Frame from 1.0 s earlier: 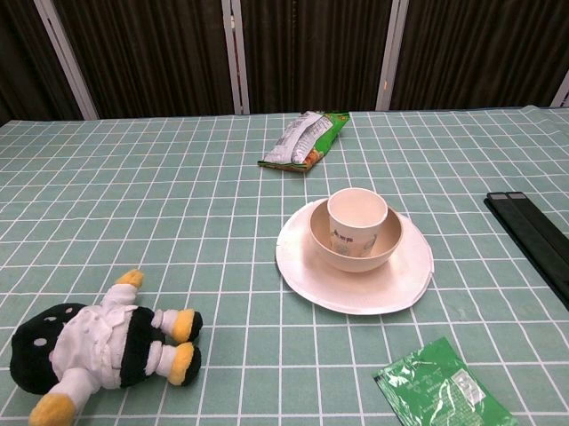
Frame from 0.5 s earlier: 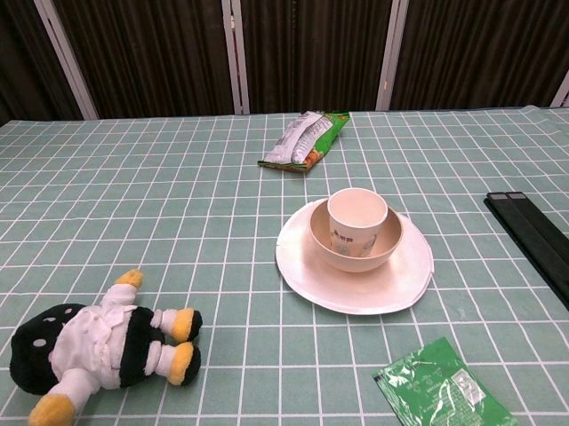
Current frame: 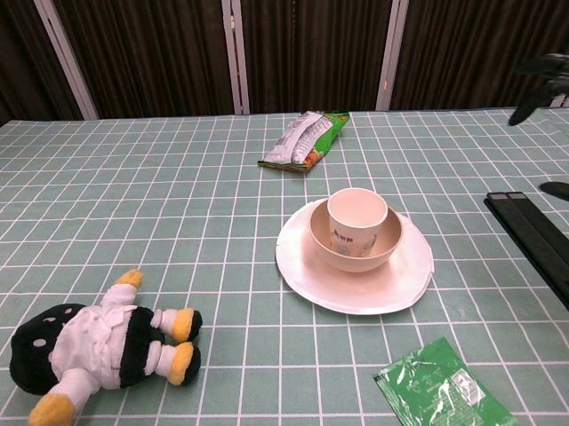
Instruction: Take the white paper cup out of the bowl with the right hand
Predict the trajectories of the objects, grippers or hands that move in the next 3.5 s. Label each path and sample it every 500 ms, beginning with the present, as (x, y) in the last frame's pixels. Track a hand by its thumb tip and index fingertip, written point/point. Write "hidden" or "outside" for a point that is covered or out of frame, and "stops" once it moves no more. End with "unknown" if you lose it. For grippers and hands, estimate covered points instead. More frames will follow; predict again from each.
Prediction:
white paper cup: (357, 224) (357, 224) (357, 224) (364, 217) (366, 184) (500, 120) (499, 205) (493, 204)
right robot hand: (540, 186)/(510, 123) (405, 213)/(392, 182) (381, 233)/(374, 209) (373, 232)/(374, 224) (380, 196)/(382, 187) (515, 130)/(519, 121) (513, 214)/(515, 206) (514, 225)/(491, 179)

